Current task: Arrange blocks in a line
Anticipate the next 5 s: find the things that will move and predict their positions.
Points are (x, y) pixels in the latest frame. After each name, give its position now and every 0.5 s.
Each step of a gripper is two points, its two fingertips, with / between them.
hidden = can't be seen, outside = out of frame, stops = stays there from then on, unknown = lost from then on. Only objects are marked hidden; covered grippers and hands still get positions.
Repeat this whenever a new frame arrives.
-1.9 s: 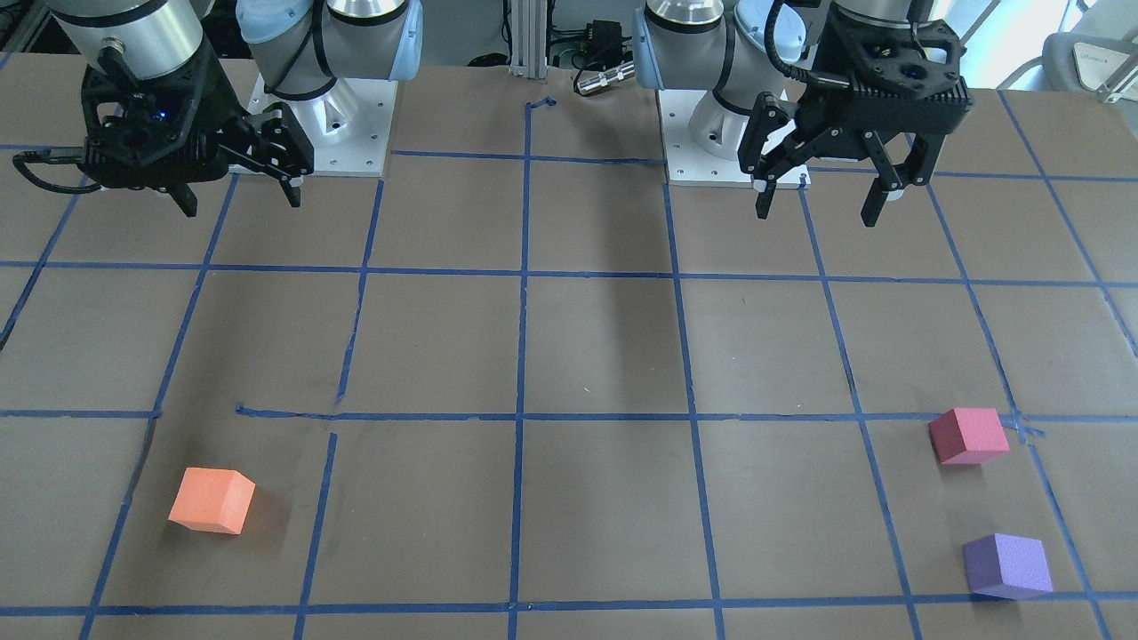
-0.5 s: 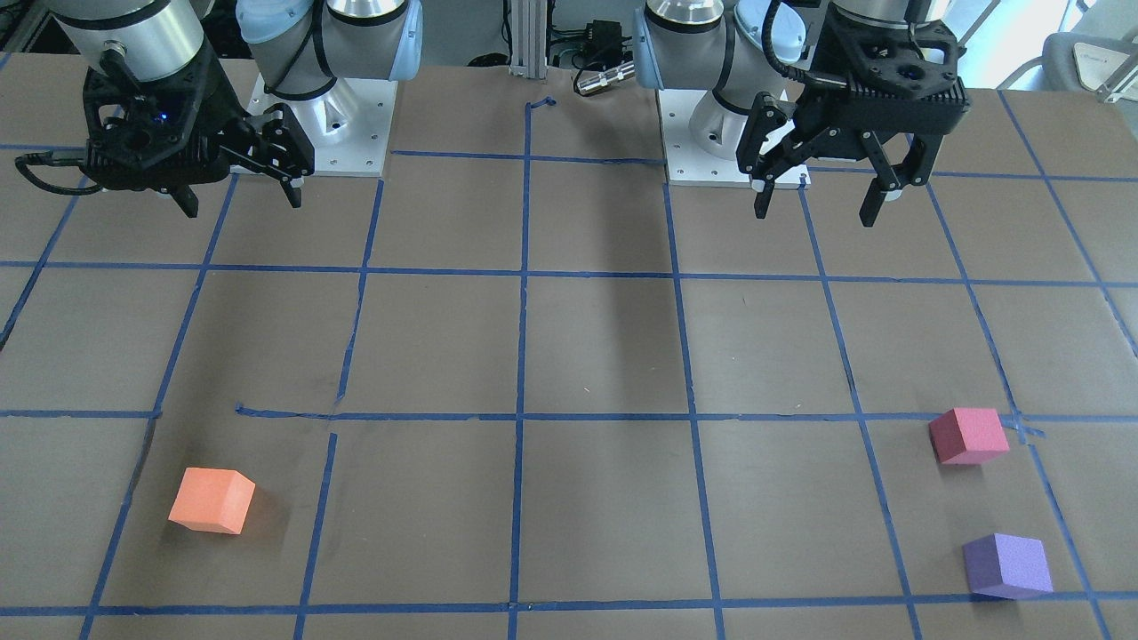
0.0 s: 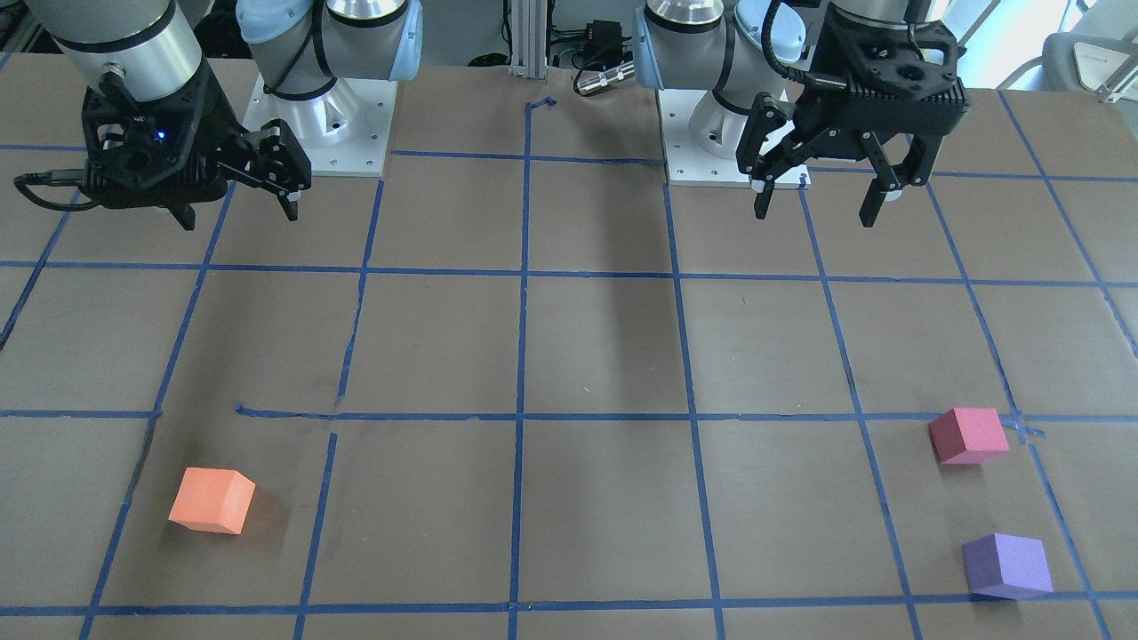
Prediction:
orange block: (212, 501) (212, 501) (212, 501) (212, 501) (212, 501) (212, 501) (249, 501) (321, 500) (396, 499) (477, 497) (558, 494)
robot's right gripper: (288, 214)/(193, 221) (251, 309)/(152, 311) (206, 416)/(113, 415) (221, 490)/(139, 490) (228, 509)/(152, 506) (237, 507)/(165, 501) (233, 505)/(185, 500) (282, 501)/(237, 497) (447, 492)/(402, 489) (557, 493)/(514, 490) (585, 490)/(542, 488)

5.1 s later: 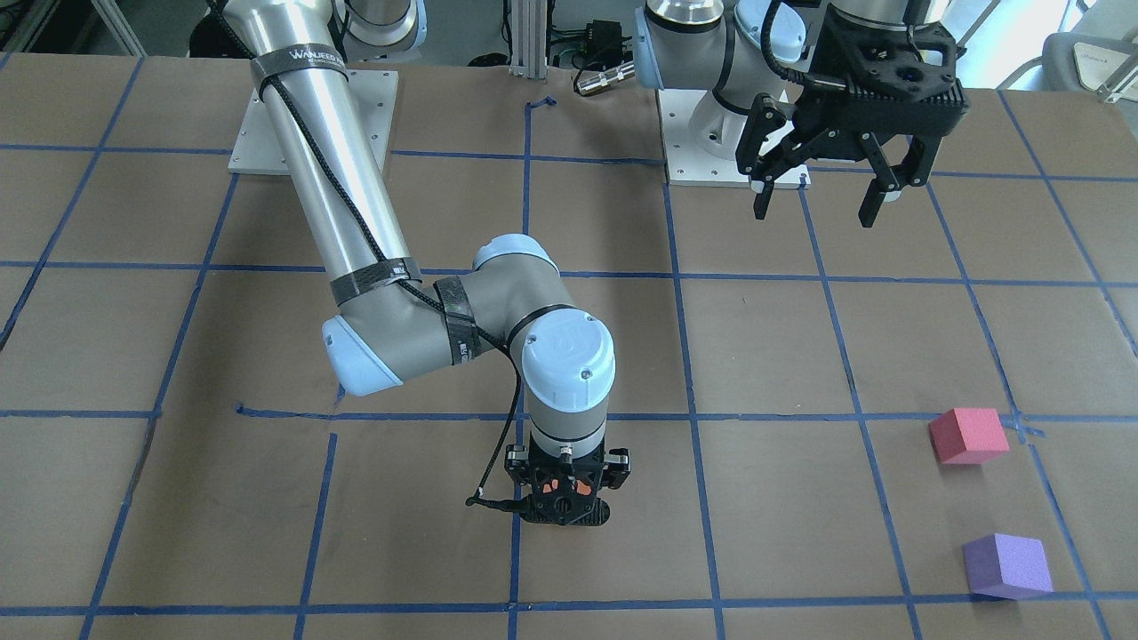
orange block: (567, 494) (567, 494) (567, 494) (567, 494) (567, 494) (567, 494) (567, 495) (567, 497) (733, 498) (920, 498) (958, 498)
robot's left gripper: (858, 225)/(761, 218) (859, 230)/(762, 223) (853, 294)/(755, 284) (757, 421)/(669, 414) (657, 498)/(580, 495) (614, 509)/(541, 506) (600, 507)/(532, 504) (584, 512)/(544, 510) (725, 513)/(684, 515) (932, 508)/(894, 505) (1039, 494)/(1003, 487)
robot's right gripper: (588, 490)/(540, 487) (593, 484)/(521, 480) (488, 438)/(403, 432) (363, 344)/(272, 342) (309, 306)/(219, 299) (320, 272)/(230, 267) (328, 246)/(238, 244) stops

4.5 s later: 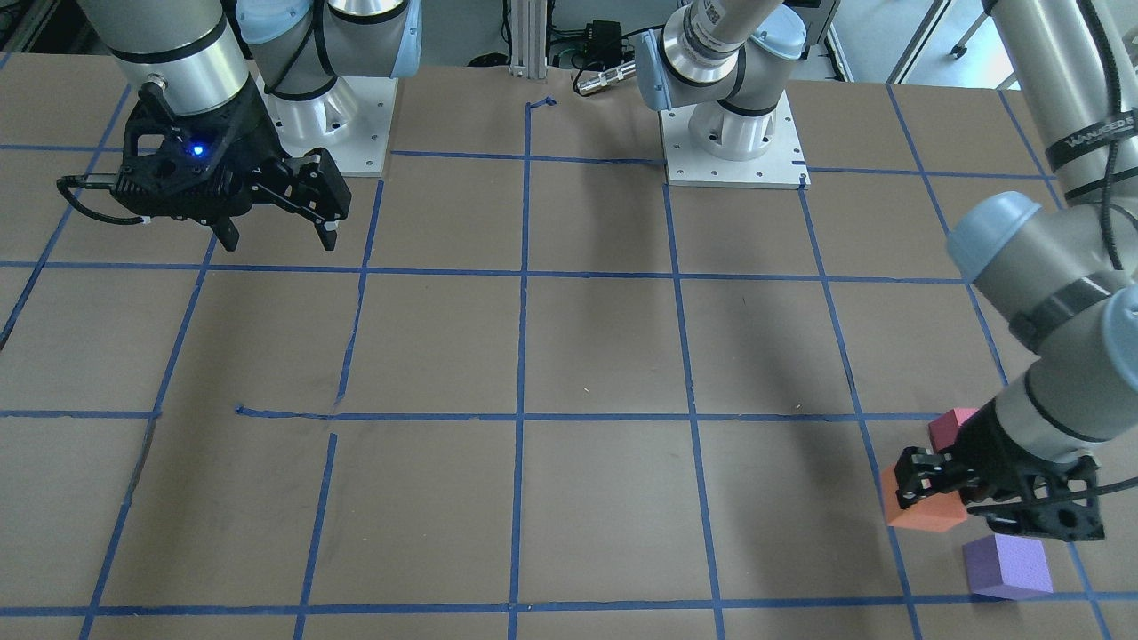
orange block: (925, 498) (959, 498) (994, 498) (1009, 495) (1006, 492) (1003, 497) stops
robot's left gripper: (936, 507)/(898, 504) (1040, 494)/(1004, 487) (1029, 506)/(996, 498) (1023, 507)/(991, 500) (1021, 501)/(991, 495) (1009, 504)/(980, 498) (1006, 510)/(976, 504) (1067, 492)/(997, 479) (1044, 357)/(961, 349) (837, 234)/(746, 228) (802, 220)/(711, 215)

